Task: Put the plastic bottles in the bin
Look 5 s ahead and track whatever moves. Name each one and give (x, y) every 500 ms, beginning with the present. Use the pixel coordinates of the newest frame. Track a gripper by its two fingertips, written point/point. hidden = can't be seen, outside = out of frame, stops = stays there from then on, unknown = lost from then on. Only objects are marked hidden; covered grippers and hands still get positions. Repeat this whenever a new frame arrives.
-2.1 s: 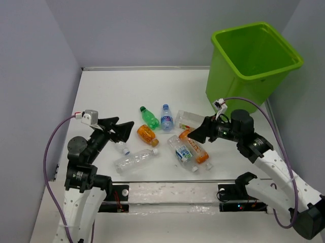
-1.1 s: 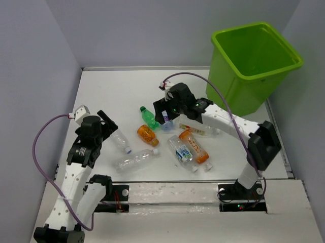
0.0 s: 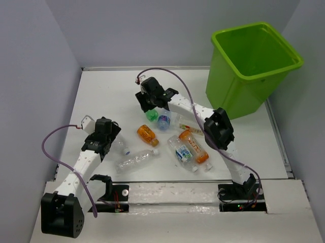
green bottle: (149, 111) (241, 25) hidden hidden hidden hidden hidden hidden hidden hidden hidden
clear unlabelled bottle: (120, 142) (120, 141) (119, 142) (121, 126) (123, 110) (150, 112) (183, 88) (209, 64) hidden hidden hidden
robot's left gripper: (105, 141)/(115, 128) (107, 141)/(117, 128) (109, 137)/(116, 127) (109, 135)/(115, 127) (112, 108)/(119, 102) (146, 107)/(152, 106) (149, 107)/(158, 107) (132, 124)/(146, 117) (133, 132)/(147, 126) (137, 130)/(151, 125) (137, 126)/(146, 122)
robot's right gripper: (143, 107)/(150, 103) (225, 22)/(240, 21) (233, 45)/(254, 47) (179, 93)/(192, 86) (163, 121)/(173, 113) (151, 129)/(157, 120) (153, 120)/(157, 116) (216, 48)/(229, 48) (236, 43)/(258, 46) (164, 93)/(180, 88) (156, 116)/(171, 115)

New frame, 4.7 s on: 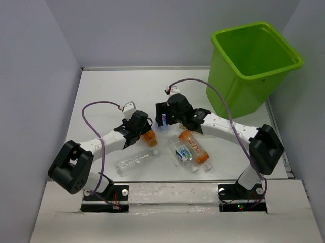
small blue bottle: (164, 118) (163, 116) (163, 112) (221, 52) (242, 56) hidden hidden hidden hidden hidden hidden
short orange bottle: (148, 136) (148, 134) (146, 133) (146, 129) (148, 124) (148, 124) (148, 124) (147, 126) (155, 93) (246, 26) hidden
robot's left gripper: (138, 128)/(147, 124) (136, 127)/(146, 122) (135, 127)/(144, 122) (131, 128)/(140, 123) (128, 116)/(131, 114) (129, 120)/(132, 119) (114, 119)/(127, 115) (122, 131)/(137, 128) (125, 143)/(140, 141) (127, 148)/(144, 148) (134, 149)/(151, 154)
robot's right gripper: (157, 117)/(171, 114) (155, 118)/(170, 118) (157, 116)/(164, 116) (181, 68)/(192, 67) (244, 44)/(265, 49) (189, 73)/(204, 66) (151, 130)/(160, 120) (143, 133)/(151, 122) (143, 117)/(150, 109) (233, 27)/(249, 28) (240, 42)/(260, 48)

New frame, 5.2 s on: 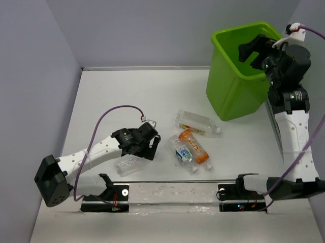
clear unlabelled bottle: (136, 162) (137, 164) (143, 155) (154, 139) (167, 129) (205, 87) (259, 32) hidden hidden hidden hidden
clear bottle with blue-green label: (182, 153) (182, 153) (182, 153) (182, 153) (182, 153) (182, 153) (182, 153) (182, 153) (182, 154) (180, 154) (173, 126)
robot's left gripper: (134, 150)/(150, 156) (132, 157)/(148, 163) (134, 160)/(146, 165) (158, 137)/(170, 140) (170, 133)/(182, 137) (155, 129)/(171, 131) (153, 150)/(168, 149) (147, 135)/(163, 135) (128, 126)/(145, 125) (125, 126)/(143, 125) (129, 127)/(147, 126)
robot's right gripper: (239, 45)/(259, 50) (193, 98)/(207, 96) (194, 109)/(205, 105) (178, 124)/(186, 118) (170, 125)/(175, 122) (185, 78)/(192, 76) (262, 19)/(283, 27) (190, 109)/(200, 105) (178, 155)/(192, 147) (174, 158)/(186, 151) (171, 130)/(179, 125)

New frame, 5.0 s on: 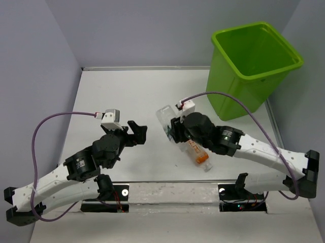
clear bottle with blue-green label: (171, 127) (269, 22) (246, 68) (245, 70) (244, 70) (244, 70) hidden hidden (244, 70) stops
wide clear bottle with fruit label: hidden (197, 124) (197, 124) (197, 123) (198, 123) (198, 123) (199, 100) (204, 64) (255, 33) (245, 67) hidden
tall bottle with orange label: (195, 149) (195, 149) (194, 149) (192, 148) (174, 154) (167, 151) (161, 147) (156, 145) (158, 140) (174, 106) (199, 61)
robot's left gripper: (129, 127)/(147, 126) (163, 138)/(179, 138) (179, 146)/(195, 145) (185, 143)/(199, 142) (168, 148)/(180, 147) (161, 144)/(172, 143) (154, 141)/(165, 139) (150, 139)/(161, 137) (152, 133)/(163, 132) (167, 101)/(180, 99) (191, 52)/(205, 49)
robot's right gripper: (171, 129)/(179, 125) (264, 19)/(278, 23) (225, 56)/(246, 58) (201, 107)/(217, 105) (193, 116)/(207, 110) (191, 122)/(202, 112) (185, 125)/(192, 115) (195, 67)/(214, 56) (250, 24)/(272, 27) (256, 55)/(265, 57) (226, 119)/(226, 119)

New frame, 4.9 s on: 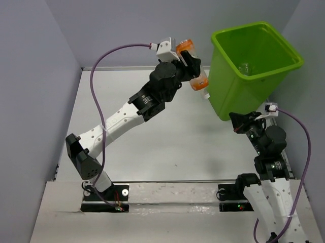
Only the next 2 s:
tall bottle with orange label: (193, 68) (219, 35) (227, 42) (242, 60) (248, 68)
robot's left gripper: (185, 62)/(199, 59) (210, 28)/(225, 24) (217, 37)/(230, 34) (215, 32)/(234, 33) (137, 68)/(155, 68)
robot's right gripper: (229, 113)/(229, 113) (219, 130)/(219, 130) (213, 136)/(213, 136) (214, 133)/(214, 133) (224, 119)/(236, 112)

